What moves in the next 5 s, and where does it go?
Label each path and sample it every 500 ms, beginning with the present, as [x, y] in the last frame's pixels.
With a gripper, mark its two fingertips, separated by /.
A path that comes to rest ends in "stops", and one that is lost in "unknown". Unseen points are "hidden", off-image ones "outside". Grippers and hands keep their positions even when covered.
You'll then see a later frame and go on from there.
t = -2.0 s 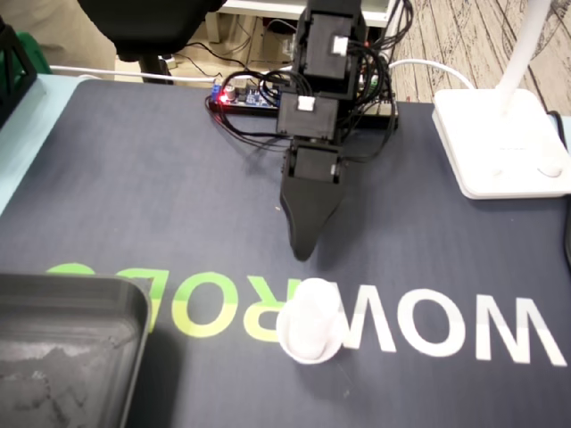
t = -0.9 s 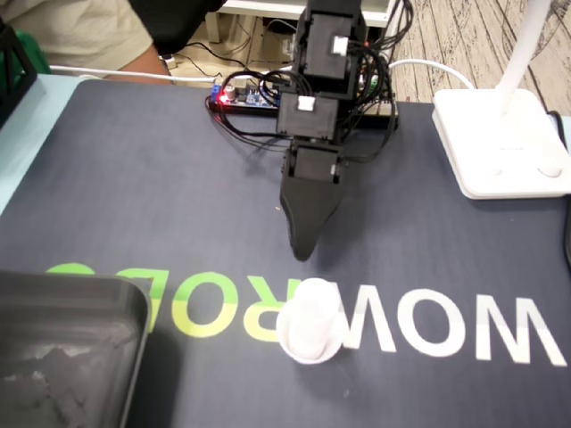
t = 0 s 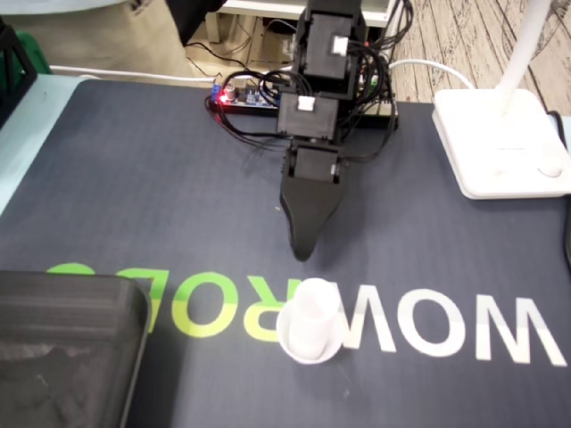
black robot gripper: [301, 258]/[303, 259] [301, 258]/[303, 259] [301, 258]/[303, 259] [301, 258]/[303, 259] [301, 258]/[303, 259] [301, 258]/[304, 259] [303, 258]/[306, 259] [302, 259]/[311, 261] [297, 249]/[338, 245] [293, 232]/[378, 218] [277, 243]/[376, 240]

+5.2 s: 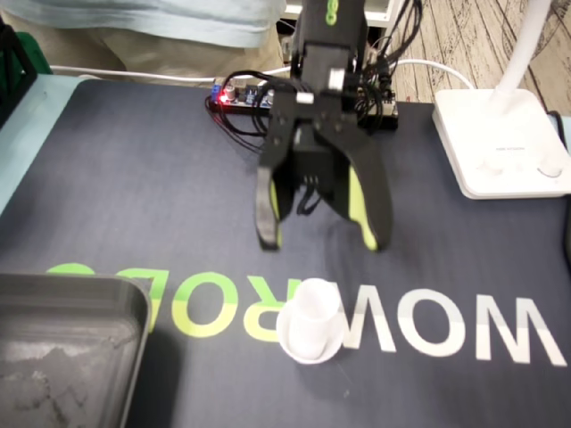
white cylindrical tube: [313, 317] [313, 317] [313, 317] [313, 317] [313, 317] [306, 317] [306, 311] [284, 297] [181, 255] hidden hidden
black robot gripper: [271, 248]/[376, 249] [271, 297]/[364, 300] [273, 321]/[357, 324] [277, 341]/[352, 344] [282, 358]/[348, 364] [283, 362]/[329, 368] [282, 355]/[328, 360] [255, 339]/[297, 345] [118, 293]/[149, 300] outside outside

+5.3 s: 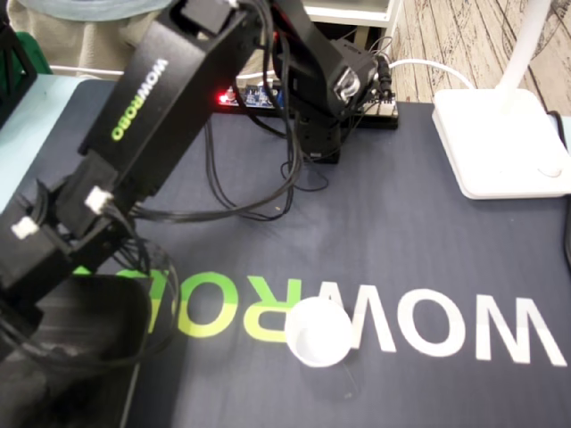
white cylindrical tube: hidden hidden hidden [11, 334] [259, 241] [308, 281] [338, 306] [329, 318] [322, 332] [318, 322] [317, 319]
black robot gripper: outside outside outside [0, 334]/[0, 337] [222, 276]/[220, 284] [280, 323]/[315, 329] [314, 359]/[360, 363] [303, 373]/[345, 377] [296, 389]/[337, 394] [294, 380]/[375, 386] [296, 295]/[373, 296]

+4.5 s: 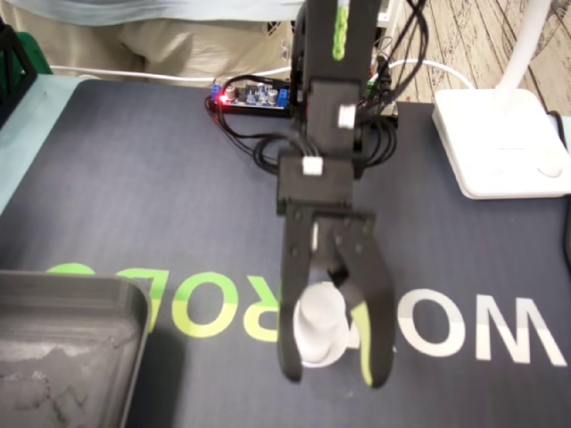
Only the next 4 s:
black robot gripper: [294, 380]/[375, 386] [296, 295]/[373, 296] [296, 258]/[323, 254] [301, 261]/[303, 264] [301, 259]/[303, 260] stops

